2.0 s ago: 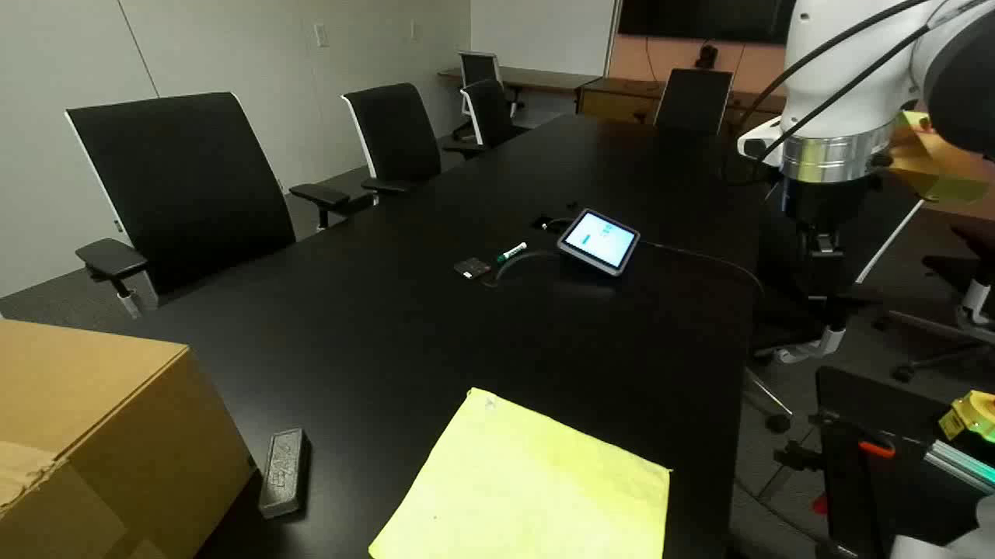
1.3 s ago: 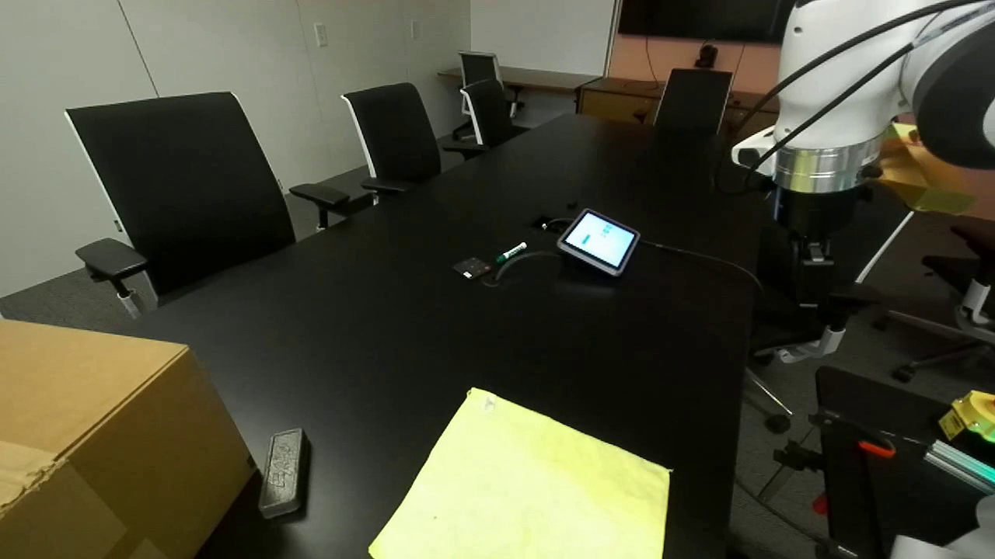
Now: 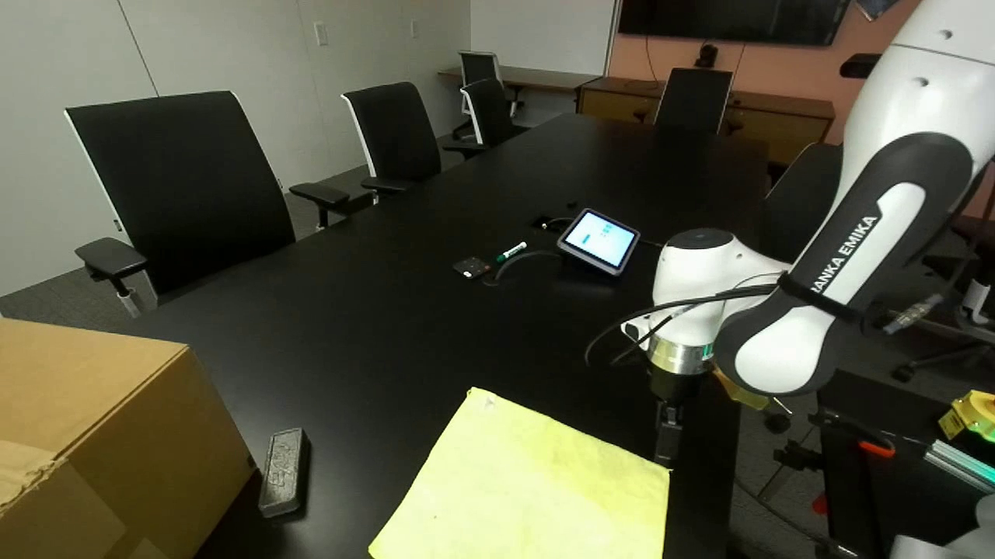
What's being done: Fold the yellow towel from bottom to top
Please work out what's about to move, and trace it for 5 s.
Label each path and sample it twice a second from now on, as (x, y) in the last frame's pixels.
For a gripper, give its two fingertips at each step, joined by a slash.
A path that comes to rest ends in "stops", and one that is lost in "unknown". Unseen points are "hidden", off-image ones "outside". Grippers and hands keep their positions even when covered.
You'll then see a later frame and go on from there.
yellow towel: (536, 512) (536, 512) (536, 510) (537, 509) (539, 507) (541, 506) (544, 505) (541, 501) (533, 495) (524, 494) (510, 493)
gripper: (662, 420)/(662, 462) (634, 448)/(630, 487) (634, 442)/(628, 478) (628, 449)/(627, 480) (625, 457)/(627, 479) (632, 464)/(633, 468) (637, 458)/(639, 461) (616, 440)/(619, 443) (584, 413)/(586, 416) (562, 413)/(562, 417) (510, 398)/(509, 402)

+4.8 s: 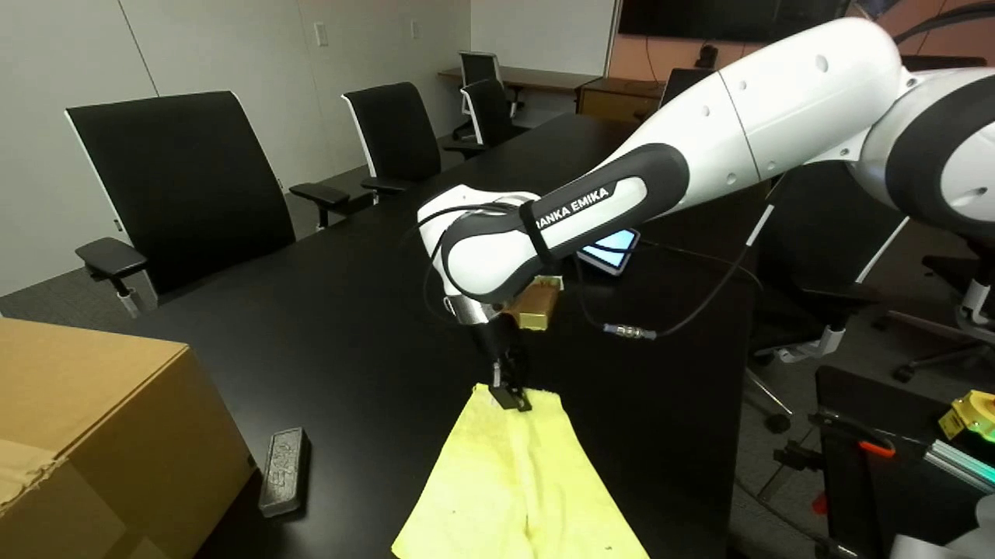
gripper: (529, 406)/(528, 410) (495, 398)/(491, 403) (494, 385)/(475, 409) (529, 389)/(515, 425) (553, 407)/(553, 449) (605, 432)/(616, 479) (628, 443)/(660, 492) (590, 443)/(632, 489) (560, 479)/(615, 518) (571, 519)/(633, 547) (581, 512)/(642, 540)

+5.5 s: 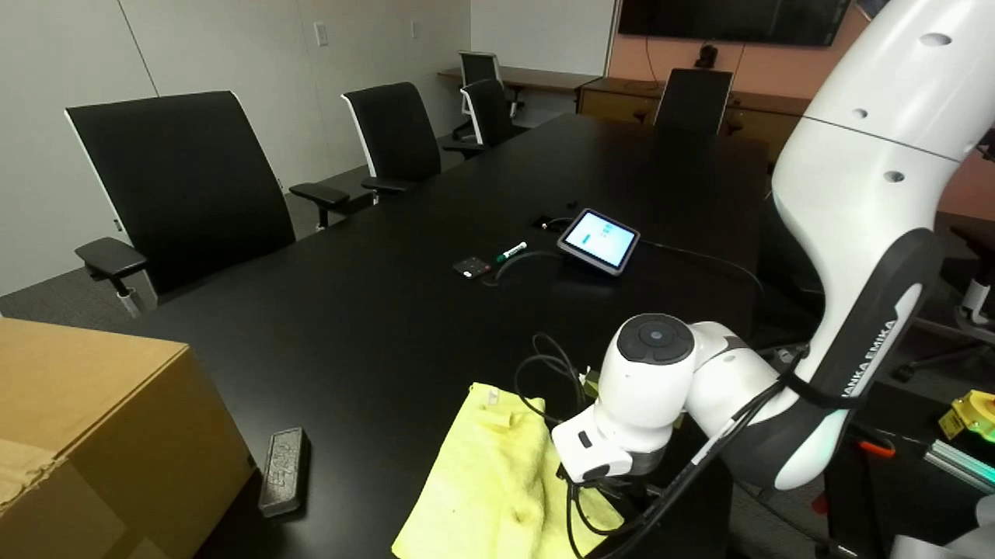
yellow towel: (502, 491) (502, 491) (501, 490) (499, 489) (497, 488) (480, 486) (472, 489) (465, 491) stops
gripper: (575, 497)/(633, 524) (578, 501)/(622, 522) (591, 506)/(601, 511) (599, 493)/(605, 497) (570, 466)/(576, 469) (499, 453)/(505, 457) (446, 498)/(452, 501) (419, 522)/(425, 526) (400, 483)/(411, 494) (407, 439)/(437, 476) (465, 385)/(489, 429)

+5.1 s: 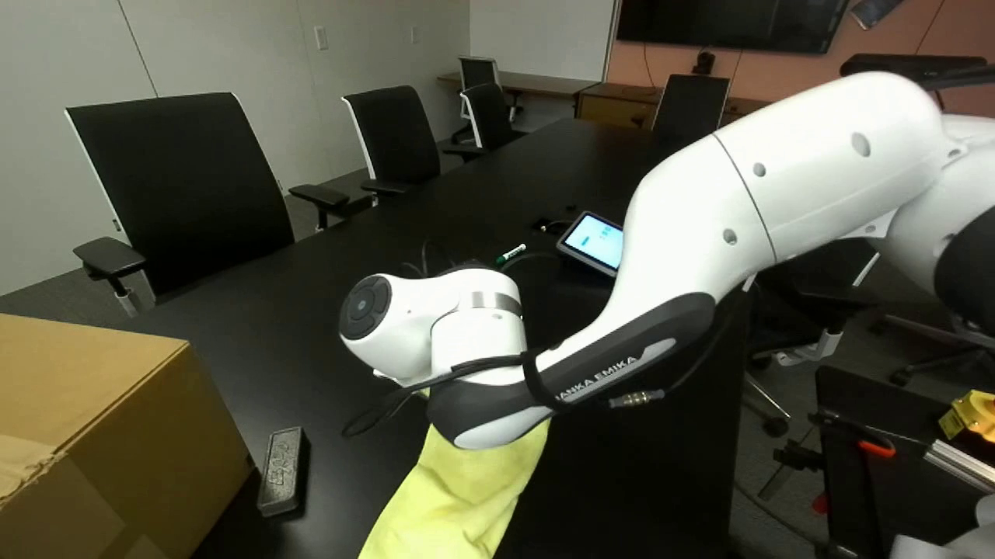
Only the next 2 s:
gripper: (475, 380)/(497, 424) (538, 363)/(549, 408) (591, 350)/(593, 395) (656, 336)/(654, 381) (729, 323)/(727, 366)

